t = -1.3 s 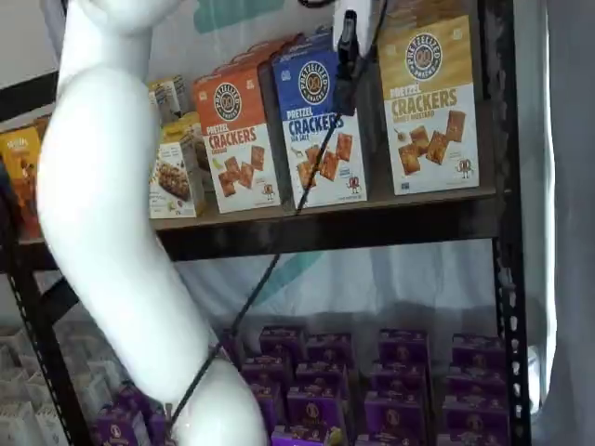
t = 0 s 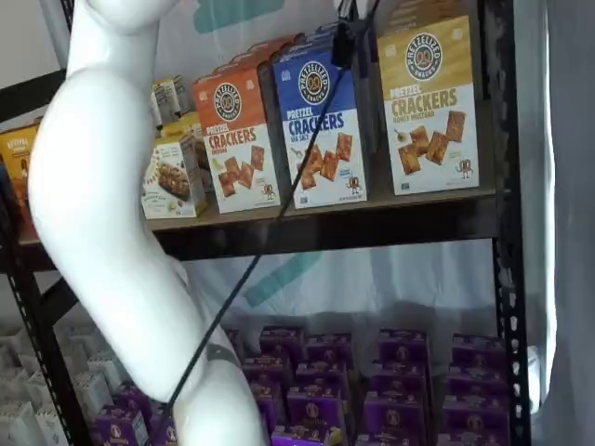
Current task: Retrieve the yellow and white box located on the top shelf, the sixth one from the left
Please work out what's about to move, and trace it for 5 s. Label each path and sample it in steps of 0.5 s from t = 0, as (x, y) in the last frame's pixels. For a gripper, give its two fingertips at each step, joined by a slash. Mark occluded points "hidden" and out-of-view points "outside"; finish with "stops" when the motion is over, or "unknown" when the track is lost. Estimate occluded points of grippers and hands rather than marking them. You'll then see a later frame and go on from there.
white gripper with black fingers: (341, 66)/(363, 55) (364, 60)/(385, 50) (387, 53)/(406, 45) (398, 55)/(415, 46) (403, 60)/(418, 51) (403, 69)/(418, 59) (404, 68)/(417, 59) (403, 71)/(415, 63) stops

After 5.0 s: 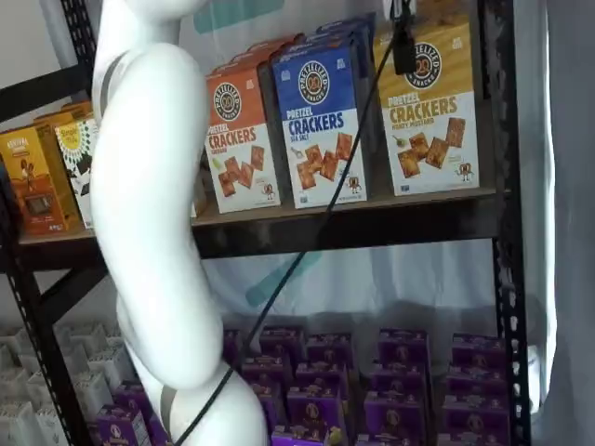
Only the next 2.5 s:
yellow and white pretzel cracker box: (429, 111) (426, 107) (419, 110) (405, 126) (379, 155) (342, 175)
white gripper with black fingers: (404, 72)/(413, 66) (403, 68)/(411, 62) (395, 68)/(405, 63) (380, 82)/(390, 76) (351, 111)/(363, 102) (313, 127)/(327, 118)

